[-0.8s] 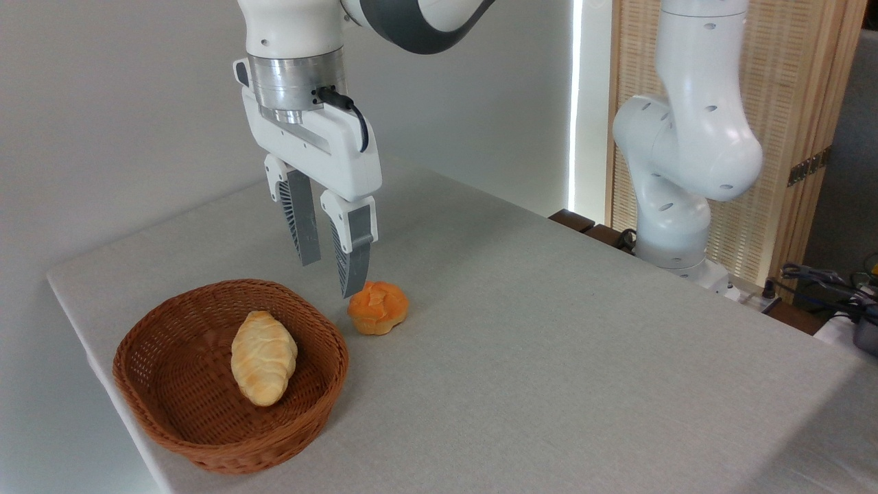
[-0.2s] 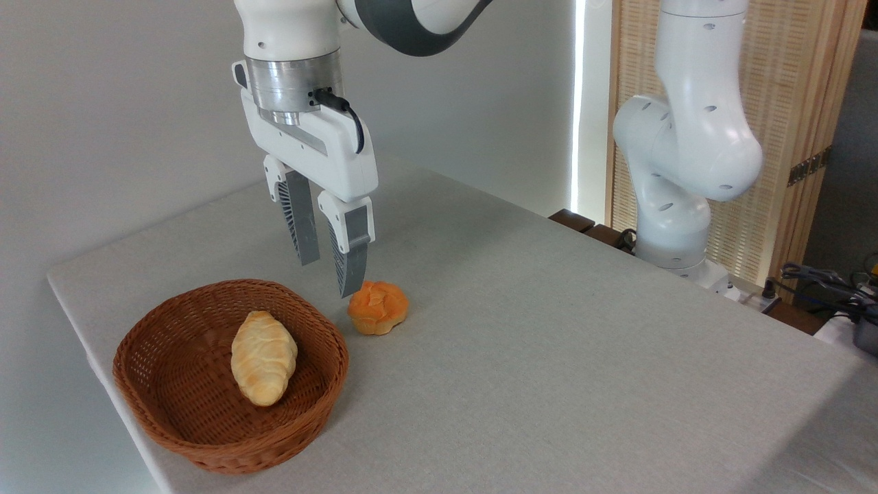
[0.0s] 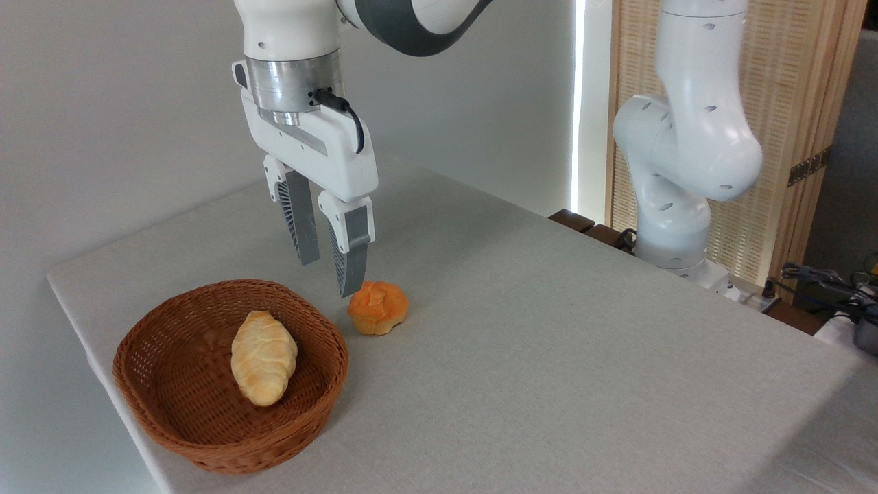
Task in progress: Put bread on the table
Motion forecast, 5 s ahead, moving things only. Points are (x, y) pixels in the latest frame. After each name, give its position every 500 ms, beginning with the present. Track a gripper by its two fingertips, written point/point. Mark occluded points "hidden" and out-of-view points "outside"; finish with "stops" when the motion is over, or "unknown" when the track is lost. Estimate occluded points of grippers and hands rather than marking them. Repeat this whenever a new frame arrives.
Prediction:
robot gripper: (309, 262)/(350, 295) (309, 262)/(350, 295) (309, 262)/(350, 295) (309, 262)/(350, 295) (310, 262)/(350, 295) (310, 263)/(351, 296) (310, 265)/(351, 298) (295, 268)/(335, 302) (262, 306)/(312, 333) (234, 340)/(294, 365) (220, 354)/(282, 379)

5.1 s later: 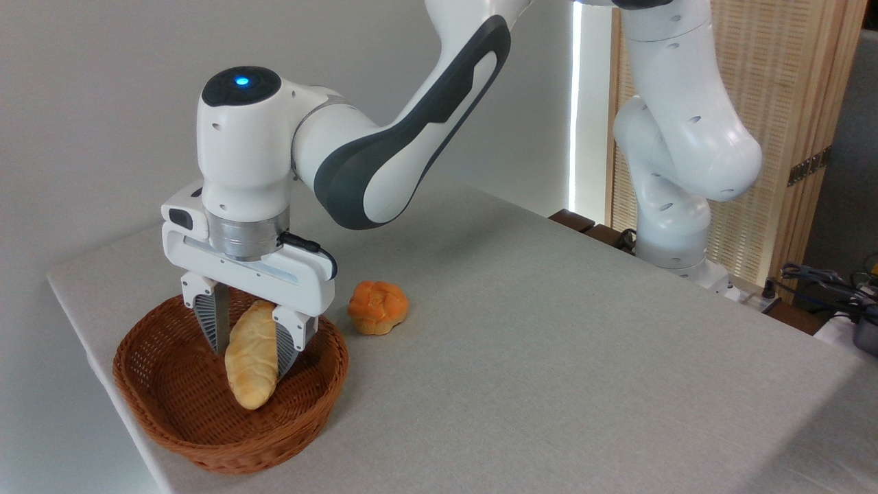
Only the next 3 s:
pale croissant bread: (254, 355) (250, 354) (231, 346) (223, 305) (268, 288) (324, 279) (381, 269)
robot gripper: (218, 355)/(280, 380) (226, 355)/(275, 376) (209, 346)/(257, 366) (203, 301)/(246, 321) (240, 283)/(282, 305) (287, 273)/(329, 298) (334, 263)/(376, 291)

